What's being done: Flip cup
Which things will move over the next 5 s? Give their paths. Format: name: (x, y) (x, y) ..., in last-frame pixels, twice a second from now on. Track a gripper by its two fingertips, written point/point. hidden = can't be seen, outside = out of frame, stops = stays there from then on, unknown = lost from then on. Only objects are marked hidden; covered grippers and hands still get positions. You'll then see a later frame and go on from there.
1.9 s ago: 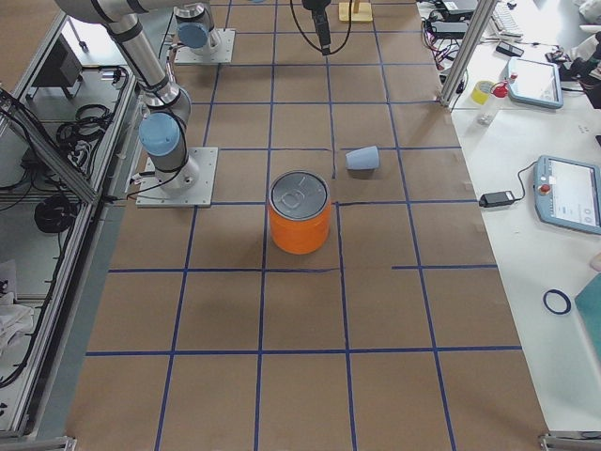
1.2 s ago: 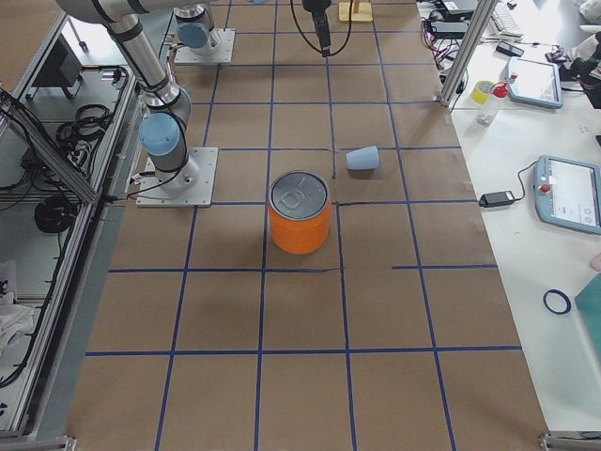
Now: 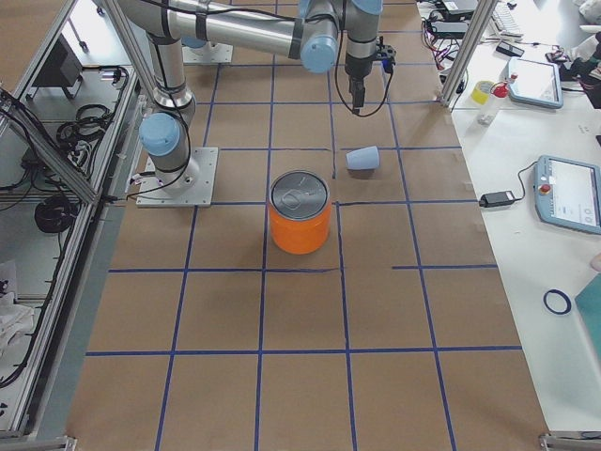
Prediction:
light blue cup: (362, 159) (362, 159) (362, 159) (362, 159) (362, 159) (362, 159) (362, 159) (362, 159) (361, 149) (358, 132) (355, 115)
robot's right gripper: (353, 96)/(356, 115) (367, 122)/(370, 140) (373, 137)/(377, 154) (373, 146)/(376, 165) (371, 147)/(374, 165) (369, 148)/(373, 166) (371, 151)/(376, 169) (368, 153)/(374, 170) (369, 156)/(374, 169) (373, 155)/(375, 161) (365, 118)/(369, 123)

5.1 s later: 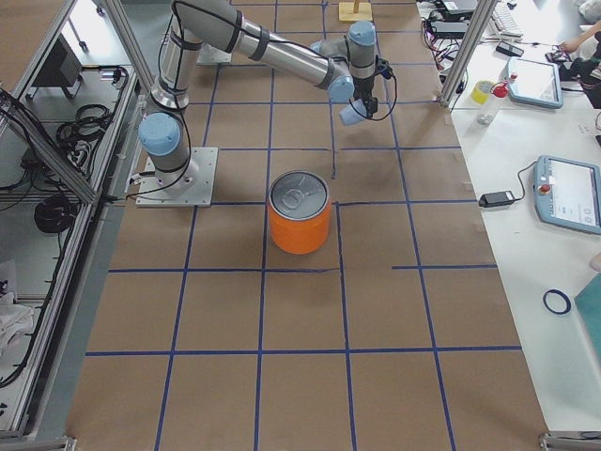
light blue cup: (355, 112) (336, 91) (330, 83) stops
robot's left gripper: outside outside outside outside outside outside outside outside (327, 1)/(332, 9) (333, 29)/(337, 34) (336, 54)/(339, 58)
robot's right gripper: (362, 111)/(366, 117) (337, 86)/(343, 89) (329, 81)/(336, 82) (330, 82)/(337, 81) (328, 85)/(336, 84) (328, 86)/(339, 84) (324, 81)/(344, 79) (327, 71)/(349, 71) (338, 65)/(361, 70) (329, 47)/(345, 63) (325, 41)/(330, 61)

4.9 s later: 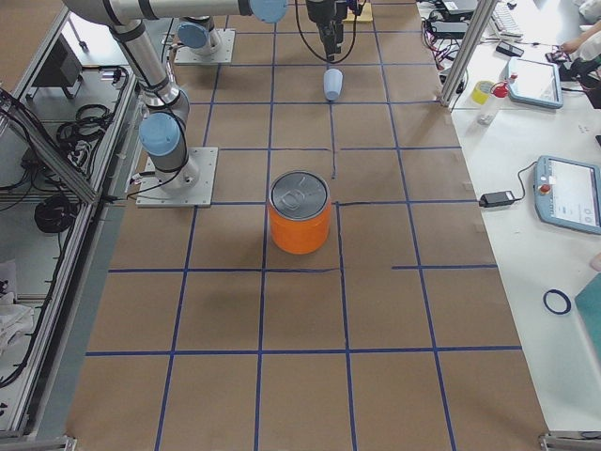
light blue cup: (332, 85) (332, 85) (332, 85) (333, 83) (337, 76) (346, 58) (356, 38) (364, 21) (360, 27) (357, 32) (355, 36)
robot's left gripper: (336, 52)/(339, 55) (337, 70)/(340, 73) (336, 77)/(340, 79) (337, 81)/(339, 82) (342, 77)/(343, 78) (360, 50)/(360, 50) (371, 25)/(371, 26) (368, 26)/(368, 27) (363, 33)/(363, 34) stops
robot's right gripper: (325, 41)/(331, 61) (326, 45)/(330, 65) (325, 52)/(329, 72) (325, 55)/(328, 74) (325, 55)/(328, 74) (326, 54)/(329, 73) (331, 49)/(334, 68) (340, 46)/(344, 66) stops

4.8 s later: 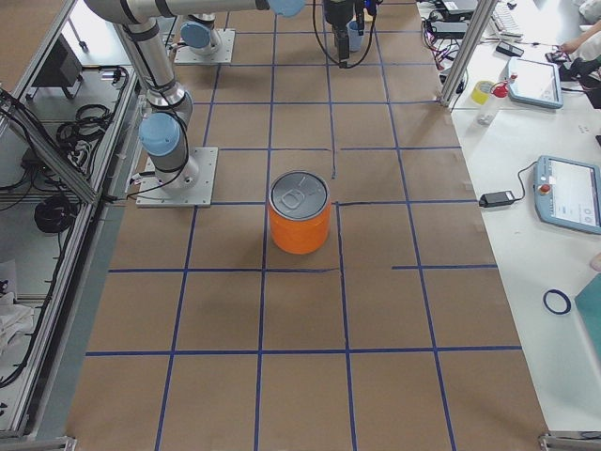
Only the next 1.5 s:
robot's left gripper: (362, 35)/(362, 37) (356, 18)/(358, 28) outside outside

